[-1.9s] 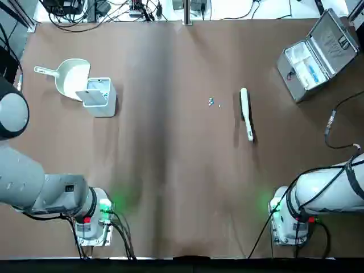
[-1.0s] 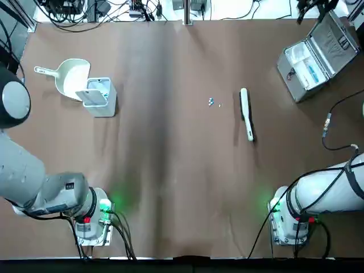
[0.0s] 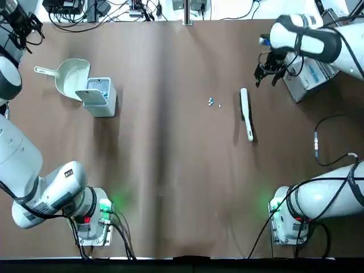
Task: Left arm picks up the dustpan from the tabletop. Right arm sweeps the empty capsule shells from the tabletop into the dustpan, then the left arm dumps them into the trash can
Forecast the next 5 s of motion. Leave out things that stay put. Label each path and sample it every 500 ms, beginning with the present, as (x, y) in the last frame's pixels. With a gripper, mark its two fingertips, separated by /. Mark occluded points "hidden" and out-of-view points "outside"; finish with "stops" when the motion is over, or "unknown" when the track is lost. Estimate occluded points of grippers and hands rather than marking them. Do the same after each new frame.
pale green dustpan: (69, 78) (69, 78) (69, 78) (69, 78) (69, 78) (69, 78) (69, 79) (68, 81) (59, 67) (53, 49) (65, 33)
left gripper: (44, 38)/(31, 53) (45, 48)/(37, 63) (48, 56)/(40, 71) (47, 62)/(39, 77) (48, 64)/(42, 78) (49, 67)/(43, 78) (48, 70)/(45, 77) (47, 70)/(44, 75) (36, 55)/(34, 61) (28, 37)/(25, 43) (38, 23)/(36, 29)
right gripper: (257, 86)/(274, 85) (249, 103)/(265, 103) (243, 118)/(258, 114) (238, 124)/(254, 122) (241, 129)/(254, 126) (242, 128)/(252, 126) stops

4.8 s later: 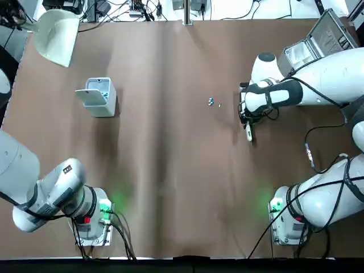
pale green dustpan: (52, 35) (85, 30) (118, 28) (143, 45) (167, 62) (179, 82) (187, 93) (189, 97) (191, 100) stops
white hand brush: (246, 114) (246, 114) (245, 112) (245, 102) (246, 93) (246, 89) (243, 90) (237, 96) (231, 103) (226, 106) (222, 109)
left gripper: (24, 23)/(22, 29) (59, 23)/(57, 30) (93, 26)/(92, 32) (119, 42)/(118, 49) (144, 59)/(143, 66) (159, 75)/(157, 81) (167, 84)/(165, 90) (169, 87)/(167, 93) (171, 91)/(169, 96) stops
right gripper: (244, 128)/(251, 126) (244, 128)/(251, 126) (245, 126)/(251, 124) (245, 117)/(252, 115) (245, 108)/(252, 106) (245, 103)/(252, 102) (241, 105)/(248, 104) (235, 111)/(242, 111) (228, 118)/(235, 117) (223, 121)/(230, 121) (219, 124)/(226, 124)

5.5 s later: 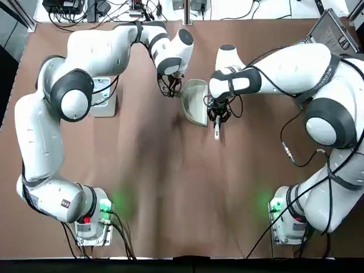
pale green dustpan: (193, 101) (193, 101) (193, 100) (193, 100) (193, 100) (193, 100) (193, 99) (192, 97) (193, 91) (193, 82) (192, 73)
white hand brush: (217, 112) (214, 113) (211, 114) (209, 114) (207, 114) (204, 115) (202, 112) (199, 109) (198, 103) (207, 90) (221, 72)
left gripper: (173, 92)/(172, 97) (173, 91)/(172, 96) (173, 91)/(172, 96) (173, 91)/(172, 96) (173, 91)/(172, 96) (173, 91)/(172, 96) (173, 90)/(171, 95) (173, 89)/(171, 94) (172, 84)/(171, 89) (171, 77)/(169, 82) (168, 69)/(167, 75)
right gripper: (214, 127)/(221, 127) (210, 128)/(216, 129) (206, 129)/(212, 129) (203, 130)/(210, 130) (201, 129)/(207, 130) (198, 129)/(205, 130) (196, 127)/(202, 128) (194, 124)/(200, 125) (194, 120)/(200, 120) (203, 108)/(210, 108) (217, 90)/(225, 91)

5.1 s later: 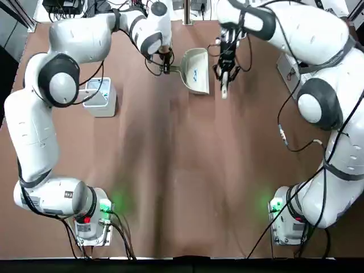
pale green dustpan: (192, 71) (183, 50) (167, 32) (145, 23) (127, 21) (112, 22) (102, 25) (94, 28) (86, 31) (82, 35) (81, 38)
white hand brush: (225, 68) (246, 61) (257, 80) (261, 108) (262, 113) (260, 112) (257, 108) (254, 109) (252, 111) stops
blue and white capsule shells: (195, 75) (184, 56) (161, 43) (140, 35) (122, 33) (107, 34) (97, 37) (88, 38) (80, 39) (76, 45) (77, 50)
left gripper: (168, 67)/(167, 73) (158, 48)/(157, 55) (142, 32)/(140, 39) (121, 21)/(119, 29) (103, 18)/(101, 26) (87, 15)/(85, 23) (75, 13)/(73, 20) (65, 11)/(62, 19) (55, 10)/(52, 17) (52, 15)/(49, 23) (53, 22)/(49, 30)
right gripper: (221, 86)/(229, 86) (246, 76)/(253, 73) (258, 90)/(265, 87) (262, 119)/(269, 116) (263, 125)/(270, 122) (262, 125)/(268, 122) (258, 121)/(264, 119) (255, 122)/(261, 120) (252, 124)/(258, 122) (250, 124)/(258, 122) (248, 123)/(259, 122)

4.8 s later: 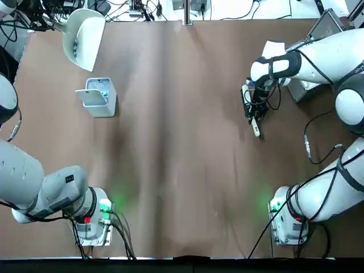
pale green dustpan: (80, 38) (83, 39) (82, 42) (81, 46) (79, 50) (82, 51) (84, 54) (86, 56) (88, 55) (87, 51) (83, 43)
blue and white capsule shells: (75, 49) (79, 52) (79, 58) (78, 64) (78, 71) (84, 75) (95, 85) (102, 92) (104, 94) stops
left gripper: (52, 20)/(48, 28) (54, 25)/(50, 33) (53, 29)/(50, 36) (52, 32)/(49, 39) (52, 34)/(48, 41) (55, 31)/(50, 37) (58, 29)/(54, 34) (62, 27)/(57, 32) (63, 25)/(59, 30) (63, 21)/(58, 26) (55, 17)/(51, 23)
right gripper: (250, 124)/(259, 122) (246, 122)/(260, 123) (258, 89)/(274, 89) (270, 53)/(288, 53) (284, 21)/(304, 20) (298, 11)/(319, 10) (307, 4)/(329, 4) (315, 4)/(337, 6) outside outside outside

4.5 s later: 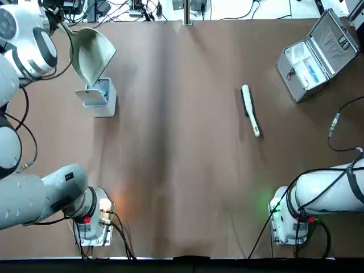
pale green dustpan: (88, 52) (83, 44) (77, 37) (73, 33) (73, 30) (74, 38) (76, 47) (73, 55) (71, 63) (69, 71) (68, 80)
left gripper: (63, 22)/(59, 27) (56, 17)/(52, 23) (49, 14)/(45, 20) (46, 14)/(43, 21) (46, 18)/(44, 25) (49, 28)/(48, 34) (52, 36)/(50, 42) (50, 45)/(48, 51) (48, 53)/(46, 59) (46, 62)/(44, 68) (45, 71)/(43, 77)

